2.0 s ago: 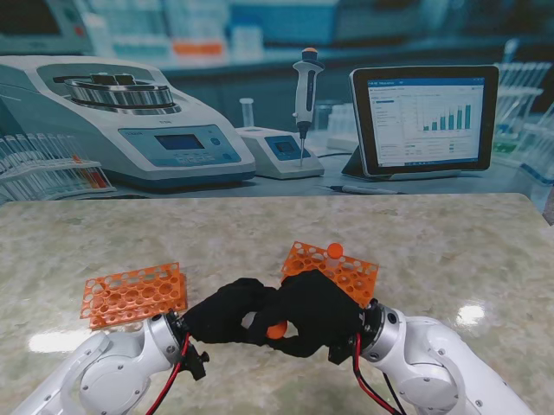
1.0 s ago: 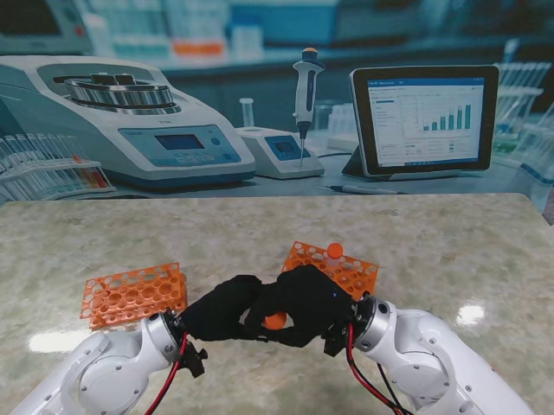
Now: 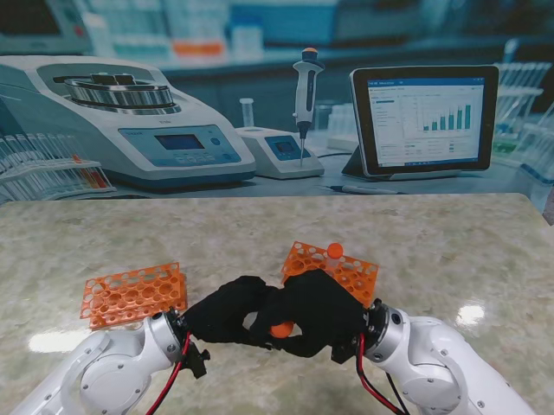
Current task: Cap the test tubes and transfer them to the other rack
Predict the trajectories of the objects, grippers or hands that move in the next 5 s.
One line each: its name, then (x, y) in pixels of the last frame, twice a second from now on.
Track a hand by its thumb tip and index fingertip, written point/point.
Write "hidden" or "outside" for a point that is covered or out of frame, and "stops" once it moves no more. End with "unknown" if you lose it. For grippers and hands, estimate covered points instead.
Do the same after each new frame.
clear test tube with orange cap: (258, 324) (267, 330) (284, 330) (304, 320) (325, 304) (342, 289) (352, 293) (362, 297) (359, 295) (358, 292) (359, 286)
left black-gloved robot hand: (268, 345)/(282, 304) (259, 336)/(287, 305) (263, 326)/(287, 302) (271, 323)/(287, 300) (270, 323)/(285, 298) (270, 321)/(284, 297) (270, 322)/(284, 298) stops
right black-gloved robot hand: (269, 342)/(256, 340) (280, 347)/(267, 347) (299, 347)/(284, 348) (325, 336)/(312, 340) (344, 318)/(333, 322) (356, 300)/(346, 302) (364, 302)/(355, 305) (373, 304)/(364, 308) (370, 300)/(360, 304) (369, 295)/(358, 298) (370, 288)/(359, 291)

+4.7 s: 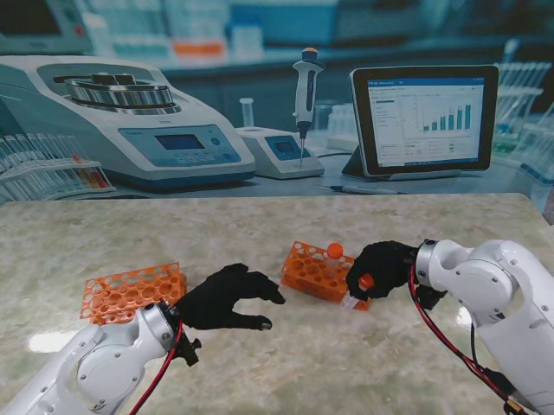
clear test tube with orange cap: (357, 290) (360, 282) (362, 277) (364, 272) (365, 270) (365, 273) (363, 274) stops
right black-gloved robot hand: (368, 293)/(357, 296) (371, 284)/(361, 287) (373, 279)/(363, 281) (374, 275)/(364, 277) (375, 272)/(365, 274) (374, 276)/(364, 278) (368, 280)/(358, 279) (361, 282)/(352, 276) (358, 276)/(350, 266) (355, 266)/(347, 252) (341, 286)/(333, 265)

